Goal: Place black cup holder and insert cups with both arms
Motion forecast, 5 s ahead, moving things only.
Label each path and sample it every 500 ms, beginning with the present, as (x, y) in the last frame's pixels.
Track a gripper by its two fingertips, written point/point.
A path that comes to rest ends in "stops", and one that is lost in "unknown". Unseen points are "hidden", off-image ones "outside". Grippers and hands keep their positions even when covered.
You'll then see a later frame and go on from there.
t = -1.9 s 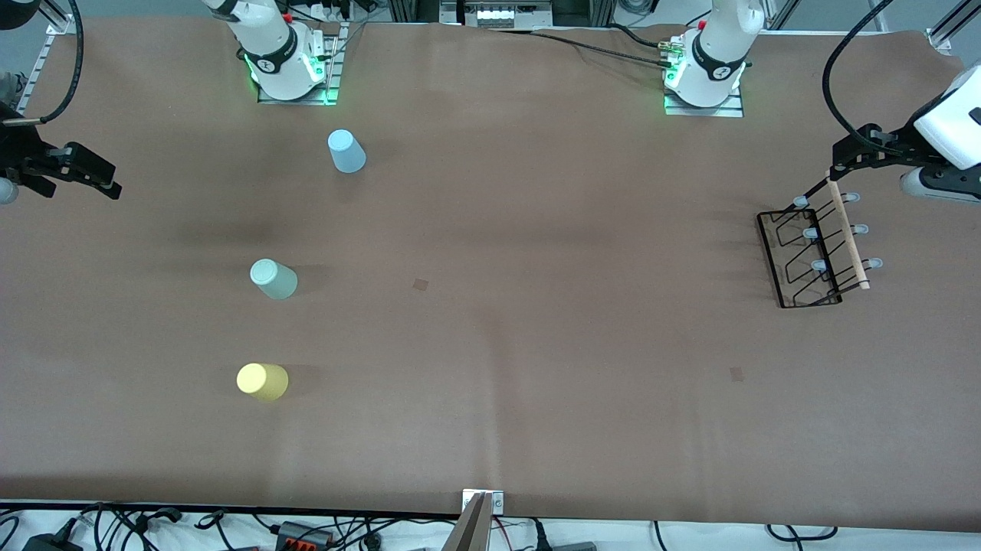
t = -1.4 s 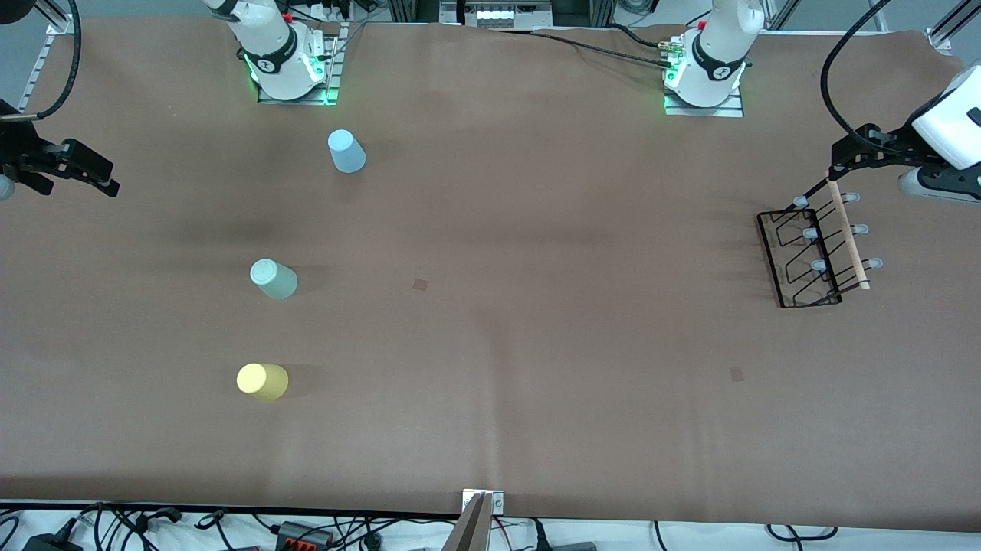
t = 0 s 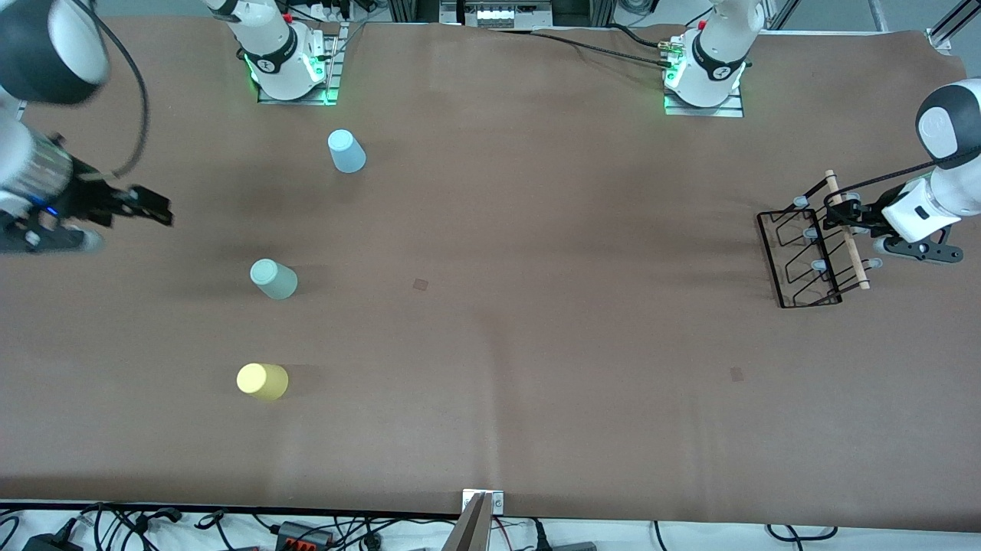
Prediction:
black wire cup holder with wooden handle: (816, 248) (816, 248) (816, 248) (799, 249) (780, 250) (760, 251) (626, 243) (539, 231) (525, 241) stops
pale green cup: (273, 279) (273, 279) (273, 279) (273, 279) (273, 279) (273, 279) (266, 288) (251, 295) (282, 286) (321, 277) (353, 269)
robot's left gripper: (827, 226)/(871, 233) (822, 219)/(863, 227) (828, 220)/(855, 225) (831, 221)/(845, 223) (832, 223)/(838, 224) (772, 229)/(778, 230) (632, 222)/(639, 222) (534, 206)/(541, 206) (516, 216)/(523, 217) stops
robot's right gripper: (113, 223)/(168, 222) (181, 277)/(228, 274) (231, 286)/(274, 285) (243, 277)/(284, 276) (246, 274)/(286, 272) (251, 274)/(279, 273) (243, 281)/(272, 281) (221, 286)/(253, 285) (256, 280)/(287, 277) (298, 271)/(329, 265) (325, 264)/(356, 257)

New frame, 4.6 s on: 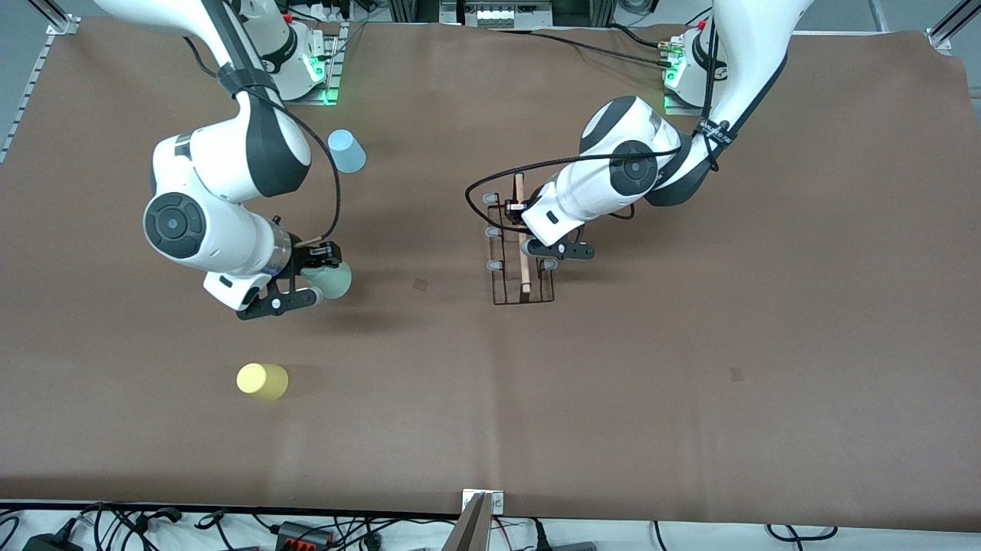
pale green cup: (326, 275) (357, 268) hidden hidden hidden hidden hidden hidden hidden (487, 208) (487, 208)
robot's left gripper: (514, 220)/(521, 221) (511, 220)/(528, 221) (617, 225)/(645, 226) (745, 221)/(790, 217) (807, 203)/(867, 197) (836, 221)/(900, 221) (849, 202)/(913, 202) (837, 198)/(899, 200) (839, 196)/(900, 197) stops
robot's right gripper: (301, 271)/(332, 264) (331, 262)/(363, 254) (387, 228)/(418, 220) (451, 200)/(482, 193) (471, 191)/(501, 184) (467, 184)/(496, 178) (471, 200)/(500, 195) (455, 203)/(500, 196) (325, 256)/(376, 265) (196, 334)/(243, 345) (215, 379)/(258, 384)

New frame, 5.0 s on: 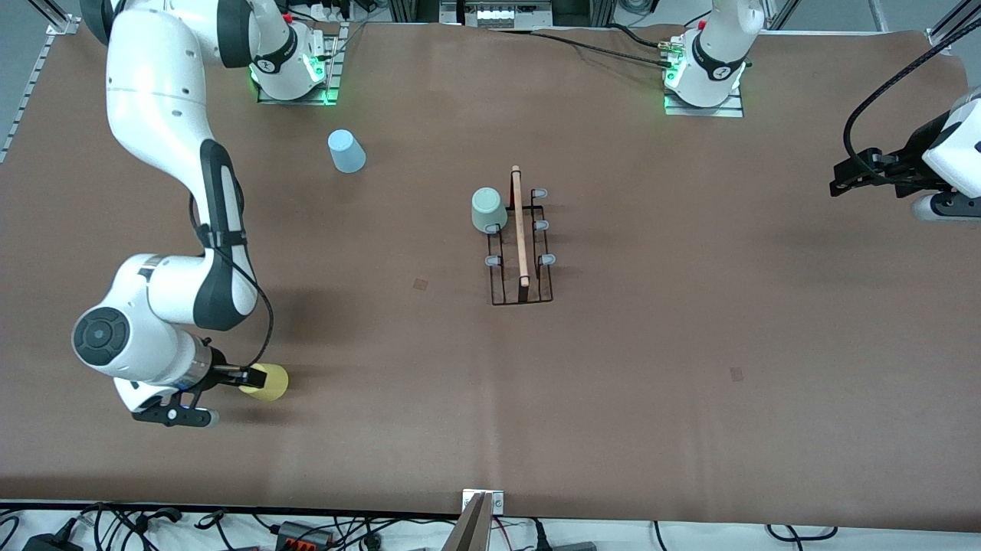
yellow cup: (262, 381) (262, 381) (267, 372) (302, 351) (378, 312) (454, 274) (488, 260) (490, 264) stops
robot's right gripper: (215, 379)/(258, 384) (241, 385)/(282, 386) (241, 385)/(272, 382) (275, 363)/(308, 355) (383, 314)/(417, 301) (456, 269)/(489, 261) (465, 267)/(498, 259) (469, 267)/(502, 259) (470, 270)/(502, 262) (472, 274)/(503, 266) (462, 273)/(507, 263)

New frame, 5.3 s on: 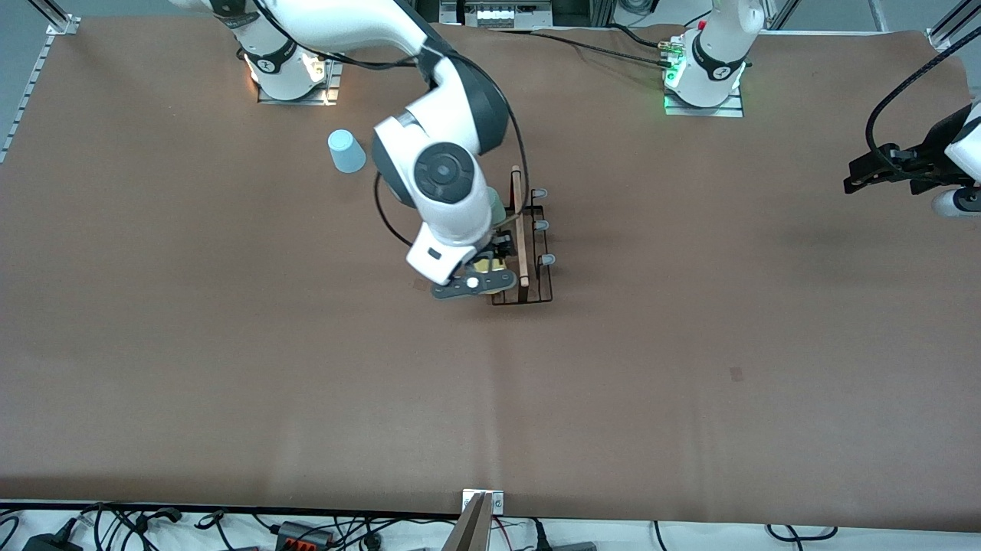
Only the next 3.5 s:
robot's right gripper: (448, 269)/(496, 261) (347, 277)/(402, 276) (198, 299)/(256, 303) (37, 274)/(95, 288) (1, 246)/(65, 256) (19, 218)/(81, 227) (39, 183)/(100, 189) (34, 186)/(97, 190)

